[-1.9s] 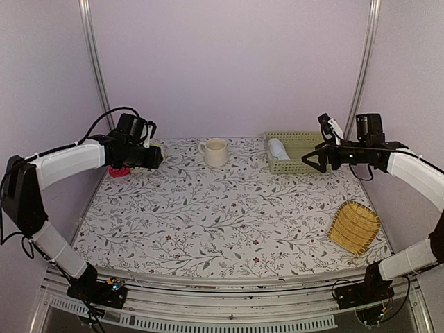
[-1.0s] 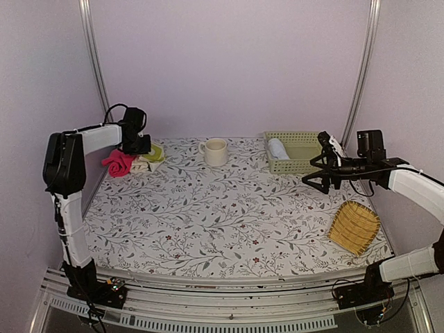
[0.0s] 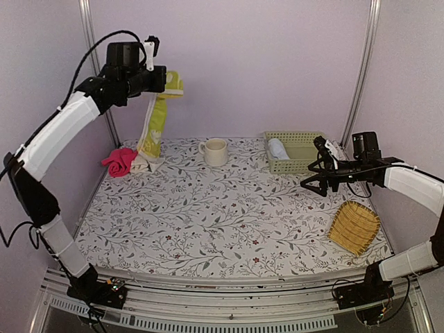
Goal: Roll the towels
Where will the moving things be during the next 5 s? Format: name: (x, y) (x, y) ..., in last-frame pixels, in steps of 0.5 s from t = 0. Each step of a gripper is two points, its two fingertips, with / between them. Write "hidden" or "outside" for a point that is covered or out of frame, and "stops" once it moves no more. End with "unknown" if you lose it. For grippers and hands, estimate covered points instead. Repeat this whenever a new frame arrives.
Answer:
green and white crocodile towel: (157, 117) (227, 189) (234, 219) (232, 223) (232, 223) (231, 222) (236, 220) (248, 224) stops
robot's left gripper: (162, 77)/(162, 77) (214, 154)/(214, 154) (220, 243)/(223, 246) (171, 239)/(183, 242) (194, 247)/(203, 248) (208, 225)/(208, 225) (192, 187)/(192, 187) (185, 222)/(194, 225) (186, 228)/(194, 230) (182, 226)/(190, 229) (193, 234)/(200, 235)
robot's right gripper: (301, 184)/(308, 168) (301, 182)/(309, 167) (299, 175)/(304, 163) (267, 179)/(273, 172) (257, 190)/(265, 184) (256, 183)/(256, 183) (280, 187)/(280, 185) (297, 200)/(299, 189) (291, 202)/(299, 197) (291, 203)/(295, 199) (292, 202)/(292, 201)

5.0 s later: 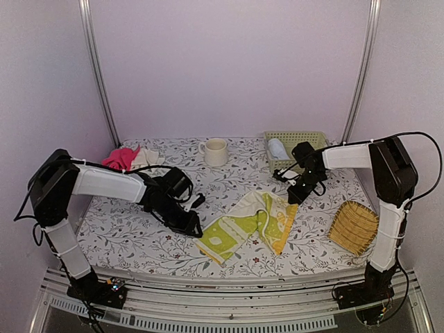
green and white crocodile towel: (249, 224) (249, 223) (259, 212) (249, 222) (247, 222) (243, 210) (237, 189) (232, 155) (237, 214) (239, 219) (239, 217)
robot's left gripper: (195, 234)/(201, 235) (200, 234)/(200, 234) (222, 217)/(223, 218) (193, 218)/(202, 224) (181, 215)/(191, 219) (191, 218)/(191, 218) (169, 162)/(169, 162) (139, 141)/(139, 141) (156, 187)/(156, 187) (161, 177)/(172, 180) (168, 209)/(169, 210)
robot's right gripper: (292, 202)/(292, 201) (291, 202)/(291, 202) (298, 193)/(298, 193) (299, 194)/(299, 194) (297, 195)/(298, 195) (297, 195)/(298, 195) (302, 151)/(302, 151) (323, 129)/(323, 128) (317, 183)/(317, 183) (292, 171)/(300, 163) (302, 203)/(307, 193)

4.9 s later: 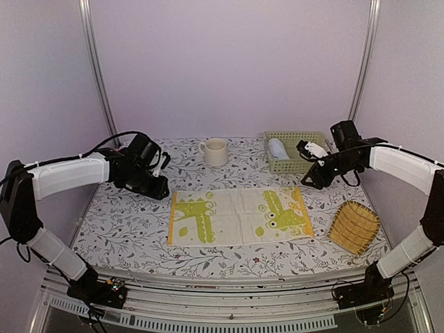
green and white crocodile towel: (239, 217) (239, 217) (239, 217) (238, 218) (236, 225) stops
robot's left gripper: (162, 193)/(169, 194) (174, 234)/(174, 234) (174, 239)/(174, 239) (173, 240)/(173, 240) (160, 247)/(160, 247) (159, 202)/(166, 203) (160, 181)/(170, 181) (160, 190)/(170, 189) (161, 192)/(169, 192) stops
robot's right gripper: (302, 182)/(310, 173) (303, 224)/(304, 219) (304, 233)/(305, 229) (299, 240)/(300, 235) (305, 246)/(306, 242) (300, 206)/(304, 197) (306, 186)/(313, 180) (299, 191)/(304, 189) (295, 197)/(299, 196) (294, 193)/(295, 193) (294, 192)/(296, 191)

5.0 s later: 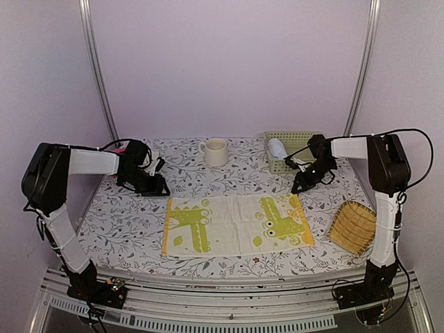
green and white crocodile towel: (237, 225) (237, 225) (237, 225) (237, 225) (237, 225) (238, 218) (240, 210) (239, 206) (237, 206) (238, 210) (241, 210)
robot's left gripper: (161, 194)/(169, 194) (161, 194)/(169, 194) (161, 195)/(170, 195) (165, 199)/(172, 198) (169, 197)/(173, 197) (173, 197)/(173, 197) (173, 179)/(173, 179) (170, 174)/(170, 174) (168, 178)/(168, 178) (169, 198)/(169, 198) (169, 207)/(169, 207)
robot's right gripper: (293, 192)/(295, 191) (292, 192)/(295, 190) (293, 191)/(294, 190) (293, 190)/(294, 190) (293, 191)/(294, 190) (294, 190)/(294, 190) (303, 175)/(303, 174) (302, 173)/(302, 173) (302, 172)/(302, 171) (306, 187)/(306, 187) (309, 197)/(309, 196)

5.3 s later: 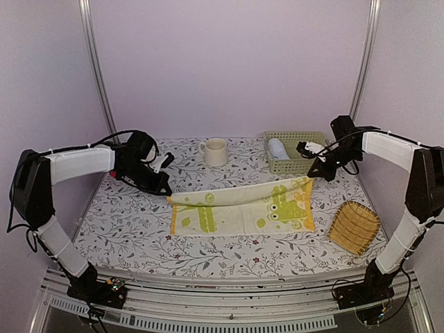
green and white crocodile towel: (243, 210) (241, 218) (241, 220) (242, 223) (243, 226) (243, 226) (243, 226) (243, 225) (241, 219) (240, 215) (240, 215)
robot's left gripper: (171, 194)/(171, 194) (170, 197)/(170, 197) (170, 207)/(170, 207) (173, 223)/(173, 223) (172, 229)/(174, 230) (174, 203)/(180, 204) (184, 202)/(184, 202) (179, 216)/(179, 216) (176, 215)/(176, 215) (168, 204)/(168, 204) (184, 230)/(184, 230)
robot's right gripper: (310, 175)/(310, 175) (310, 199)/(310, 199) (310, 210)/(310, 210) (312, 223)/(312, 223) (314, 232)/(314, 227) (312, 204)/(317, 188) (302, 201)/(303, 199) (302, 215)/(304, 213) (300, 204)/(301, 202) (290, 195)/(294, 191) (297, 202)/(300, 199)

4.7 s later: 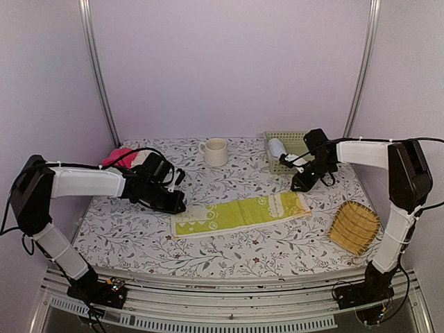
green and white crocodile towel: (240, 215) (240, 215) (239, 217) (239, 217) (239, 217) (239, 217) (253, 212) (256, 209) (249, 208) (241, 212) (238, 213)
robot's left gripper: (184, 210)/(184, 210) (185, 234)/(185, 234) (182, 225)/(182, 225) (196, 155)/(203, 158) (192, 169)/(198, 172) (186, 160)/(193, 162) (185, 159)/(192, 161) (183, 158)/(190, 160) (179, 157)/(185, 158) (178, 162)/(185, 164) (168, 189)/(174, 191)
robot's right gripper: (293, 189)/(296, 185) (302, 203)/(305, 200) (304, 197)/(309, 193) (312, 185)/(319, 181) (305, 197)/(311, 194) (300, 203)/(306, 199) (312, 196)/(314, 195) (309, 182)/(309, 182) (287, 177)/(287, 177) (260, 190)/(260, 191) (247, 194)/(248, 194)

